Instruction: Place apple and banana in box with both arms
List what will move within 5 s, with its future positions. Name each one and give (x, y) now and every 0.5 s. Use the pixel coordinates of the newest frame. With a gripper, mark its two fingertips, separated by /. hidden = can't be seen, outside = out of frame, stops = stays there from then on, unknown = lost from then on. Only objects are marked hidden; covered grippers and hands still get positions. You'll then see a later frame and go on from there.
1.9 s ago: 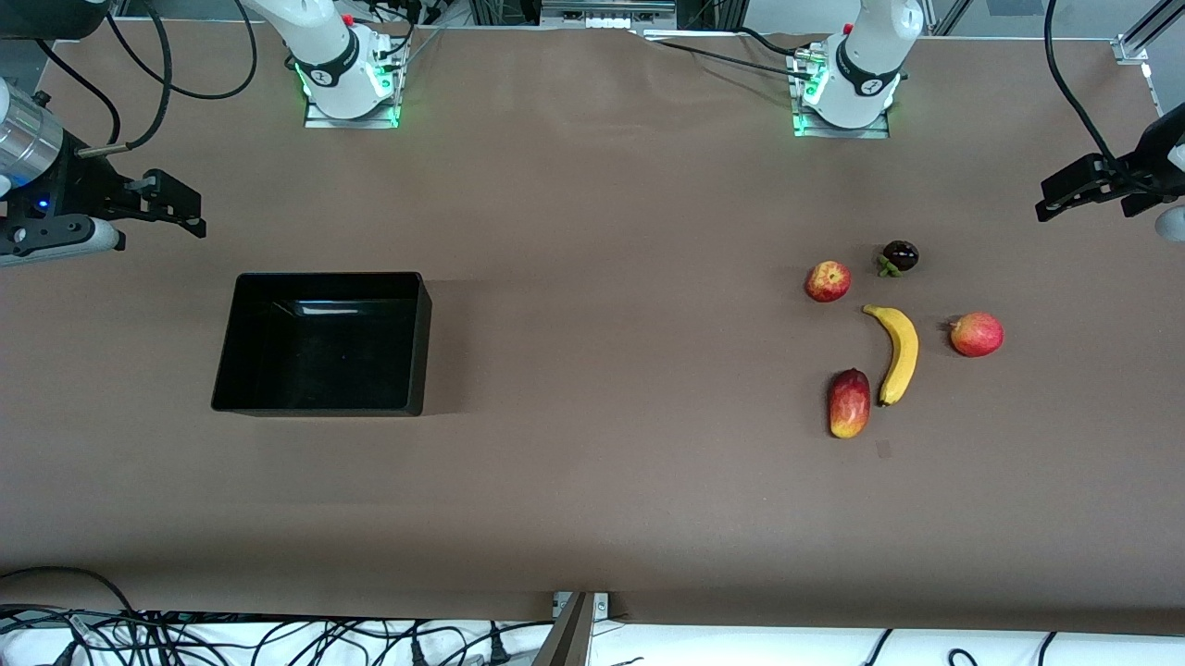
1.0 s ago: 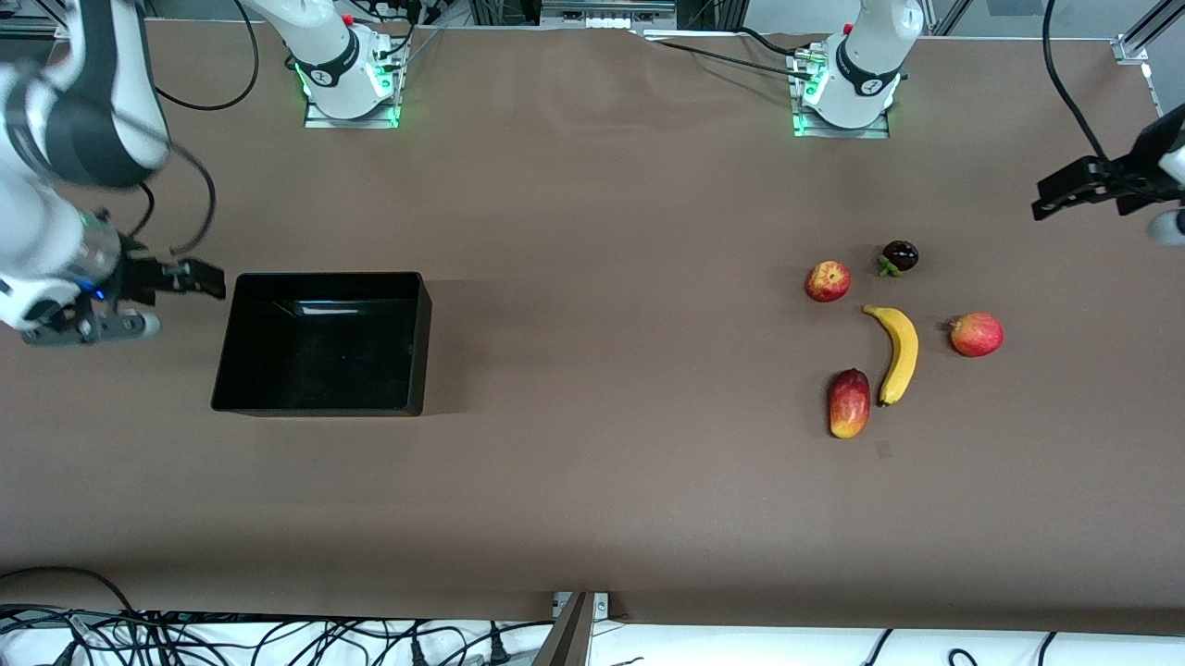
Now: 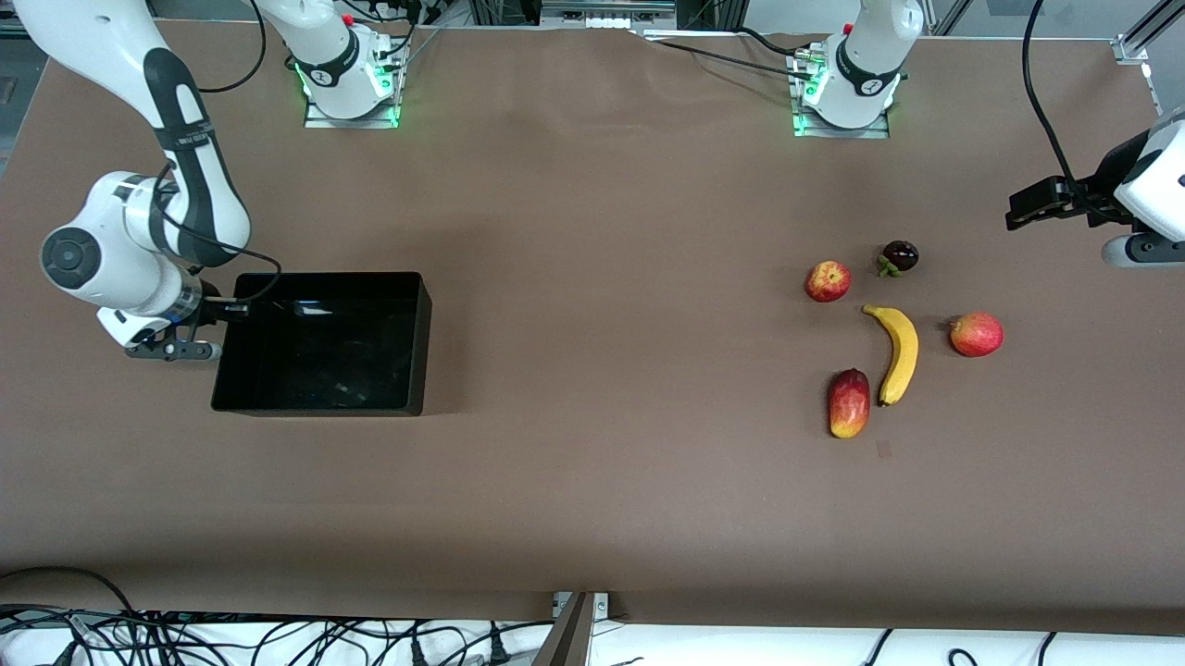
black plastic box: (322, 344) (318, 347) (351, 356) (456, 355) (605, 339) (678, 329) (691, 327) stops
robot's left gripper: (1011, 223)/(1085, 220) (1004, 224)/(1079, 223) (1013, 230)/(1087, 227) (1010, 234)/(1083, 231) (977, 243)/(1044, 240) (910, 298)/(967, 298) (850, 297)/(900, 300) (809, 284)/(857, 292) (803, 280)/(849, 287) stops
robot's right gripper: (215, 317)/(260, 319) (237, 319)/(244, 319) (242, 331)/(245, 331) (361, 332)/(364, 332) (524, 309)/(527, 309) (589, 300)/(591, 300) (601, 296)/(603, 296) (593, 300)/(618, 299) (508, 316)/(565, 321) (331, 302)/(396, 307) (195, 251)/(259, 254)

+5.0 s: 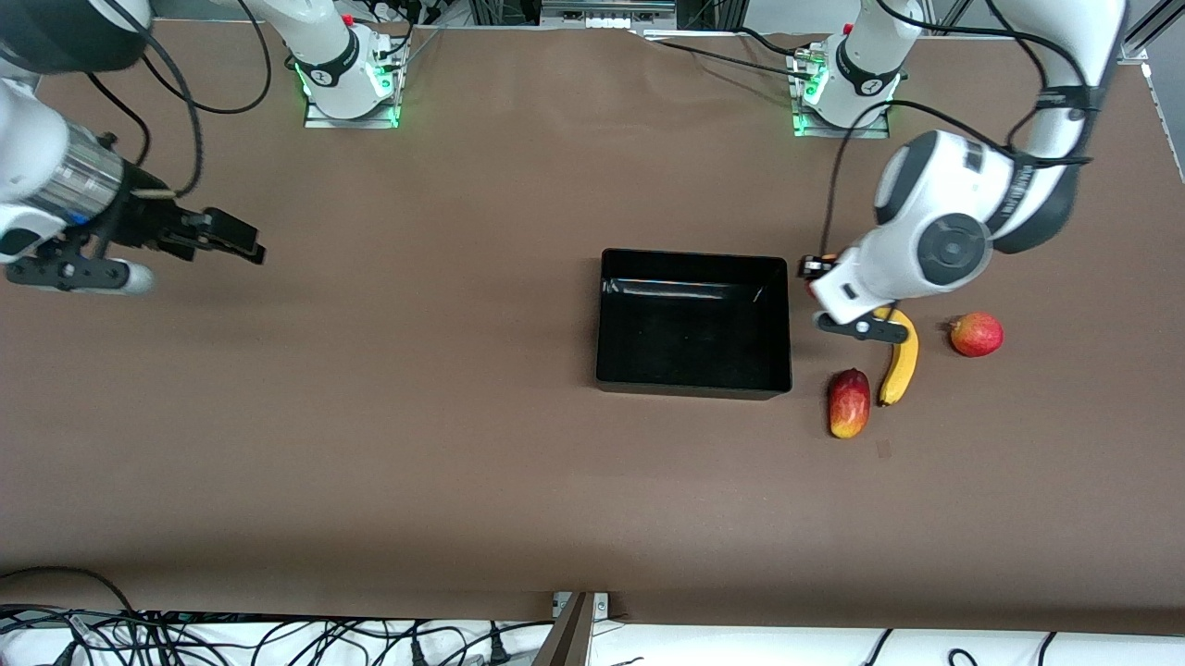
red-yellow apple: (828, 270) hidden (735, 296) stops
yellow banana: (898, 353) (898, 353) (898, 353) (898, 353) (898, 353) (897, 349) (904, 345) (918, 331) (758, 326) (679, 317) (639, 313)
robot's left gripper: (810, 276)/(847, 281) (712, 293)/(745, 291) (708, 302)/(755, 298) (841, 318)/(899, 315) (898, 353)/(949, 367) (885, 347)/(916, 360) (900, 347)/(916, 354) (918, 332)/(939, 337) (757, 316)/(777, 317) (668, 307)/(686, 310) (638, 309)/(665, 313)
robot's right gripper: (196, 251)/(260, 255) (172, 237)/(238, 238) (162, 231)/(230, 231) (148, 227)/(220, 228) (141, 228)/(214, 229) (145, 232)/(220, 231) (151, 222)/(225, 221) stops

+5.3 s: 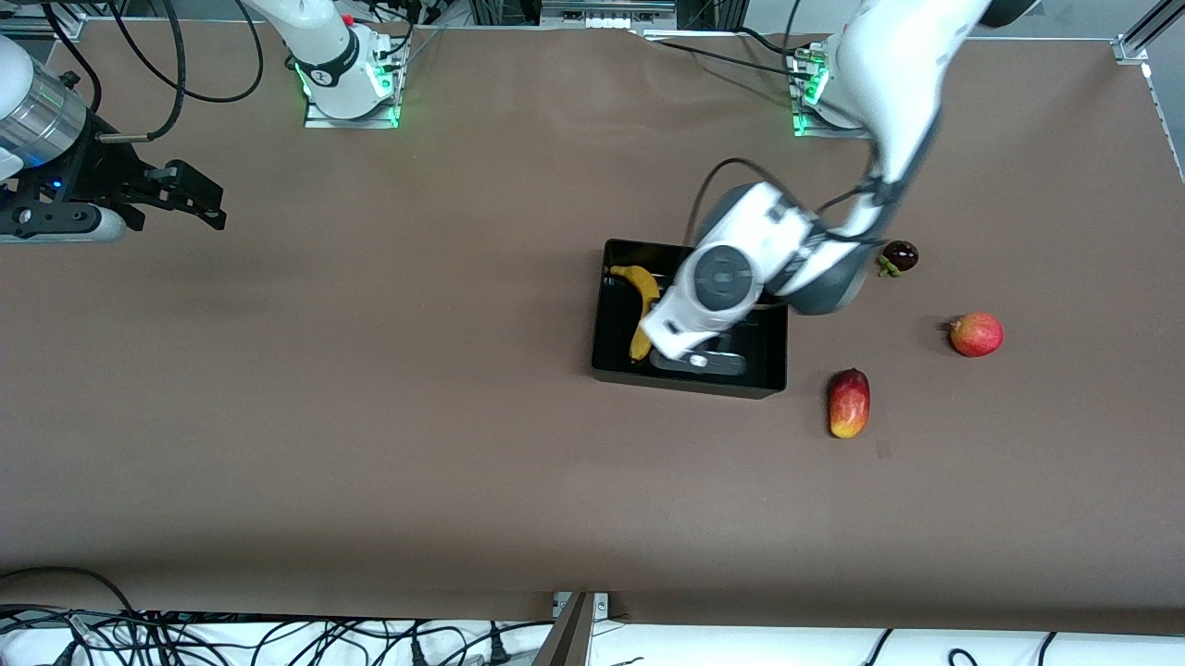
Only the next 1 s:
robot's left gripper: (666, 316)/(715, 320) (828, 344)/(891, 337) (940, 281)/(1013, 276)

